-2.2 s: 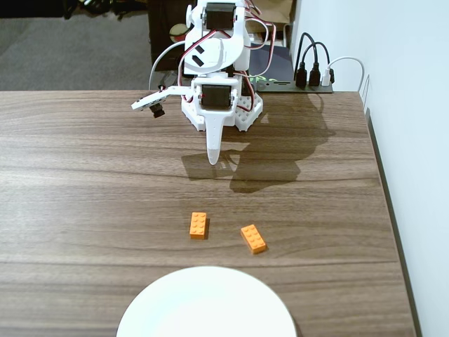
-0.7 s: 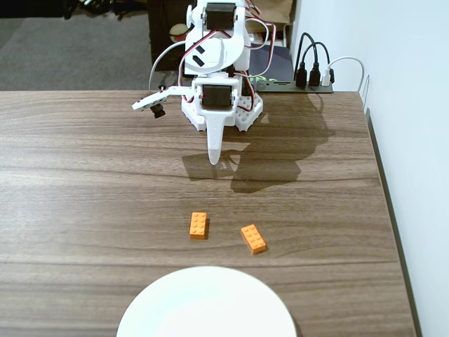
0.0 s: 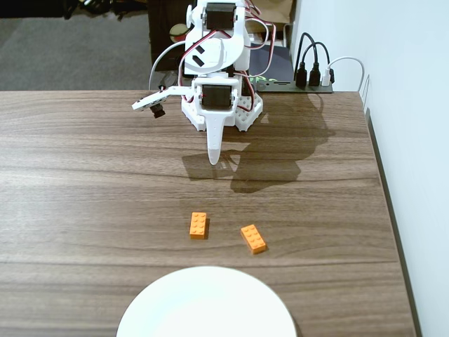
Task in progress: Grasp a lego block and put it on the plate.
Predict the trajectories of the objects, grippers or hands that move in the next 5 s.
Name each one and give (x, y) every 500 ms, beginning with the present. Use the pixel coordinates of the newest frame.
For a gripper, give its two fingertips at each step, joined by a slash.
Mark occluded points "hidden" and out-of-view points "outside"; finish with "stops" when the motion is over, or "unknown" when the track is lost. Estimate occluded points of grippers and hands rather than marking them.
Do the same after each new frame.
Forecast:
gripper: (214, 163)/(214, 164) (203, 166)/(203, 166) (178, 159)/(178, 159) (147, 161)/(147, 161) (137, 186)/(156, 192) (170, 200)/(199, 205) (177, 207)/(210, 212) (176, 222)/(209, 227) (182, 230)/(213, 235) (182, 232)/(201, 235) (181, 229)/(199, 231)

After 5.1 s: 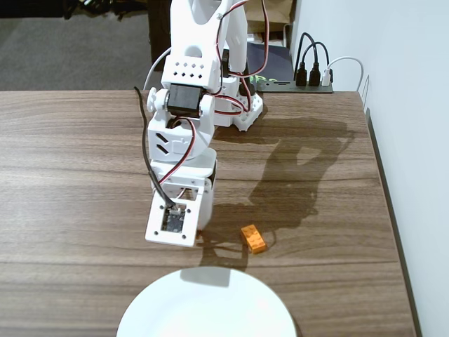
orange lego brick: (192, 225) hidden (179, 225) (175, 246) (186, 269) (196, 292) (205, 311) stops
gripper: (181, 228)/(193, 230) (180, 224)/(189, 225) (174, 228)/(184, 230) (172, 252)/(182, 254) (187, 292)/(197, 294) (197, 293)/(207, 295) (199, 302)/(216, 304) (200, 275)/(218, 277) (219, 209)/(229, 209) (231, 174)/(231, 174) (223, 163)/(223, 163)

